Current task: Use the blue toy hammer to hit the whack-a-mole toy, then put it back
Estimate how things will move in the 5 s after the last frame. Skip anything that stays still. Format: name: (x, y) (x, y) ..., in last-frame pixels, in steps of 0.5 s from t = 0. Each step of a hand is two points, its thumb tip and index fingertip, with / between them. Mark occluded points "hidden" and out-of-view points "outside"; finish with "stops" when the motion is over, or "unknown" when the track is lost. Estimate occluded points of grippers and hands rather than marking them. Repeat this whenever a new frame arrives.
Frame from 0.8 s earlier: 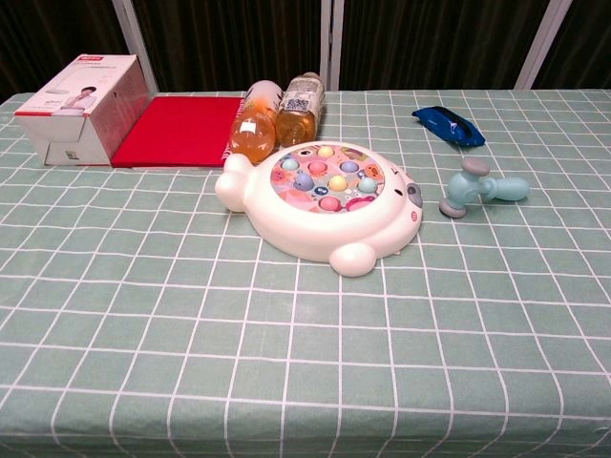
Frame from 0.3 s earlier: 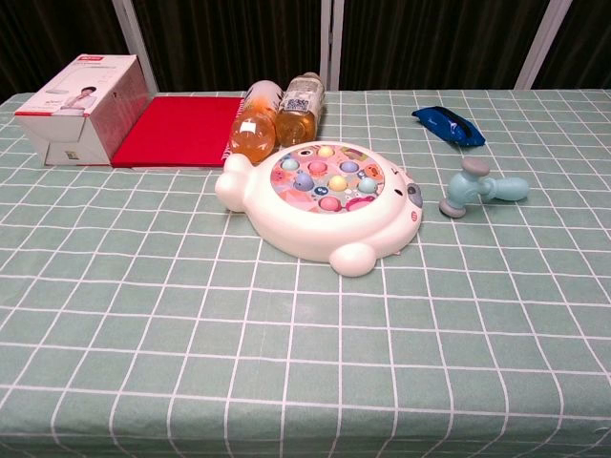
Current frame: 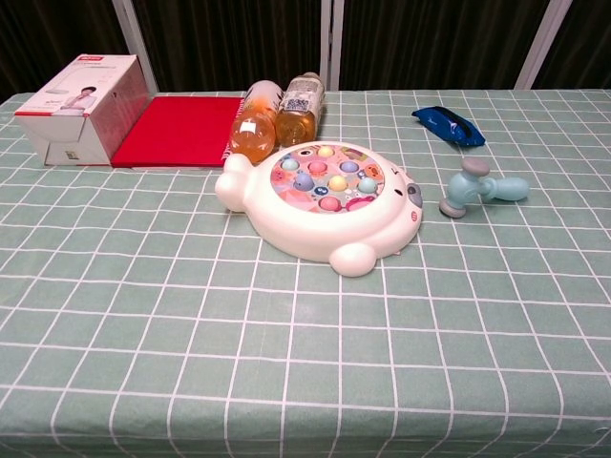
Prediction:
blue toy hammer: (480, 188) (480, 188) (480, 188) (480, 188) (479, 187) (479, 181) (486, 151) (459, 124) (405, 143) (387, 143) (374, 132)
five-fingered robot hand: outside (510, 190)/(486, 161) (493, 194)/(473, 163) (479, 197)/(462, 168) (477, 196)/(465, 168) (475, 190)/(466, 163) (483, 160)/(472, 131) (458, 133)/(438, 103) (407, 152)/(385, 122) (389, 151)/(367, 122) (375, 140)/(354, 112)

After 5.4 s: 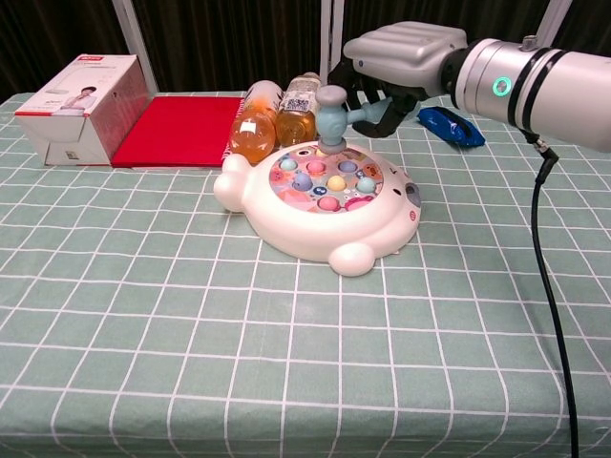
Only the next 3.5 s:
blue toy hammer: (352, 116) (342, 112) (427, 127) (481, 157) (474, 182) (474, 186) (466, 177) (466, 178)
five-fingered robot hand: (353, 125)/(331, 95) (343, 122)/(321, 91) (426, 136)/(410, 107) (478, 167)/(467, 139) (471, 193)/(452, 166) (474, 195)/(447, 168) (469, 188)/(444, 156) (472, 186)/(446, 157)

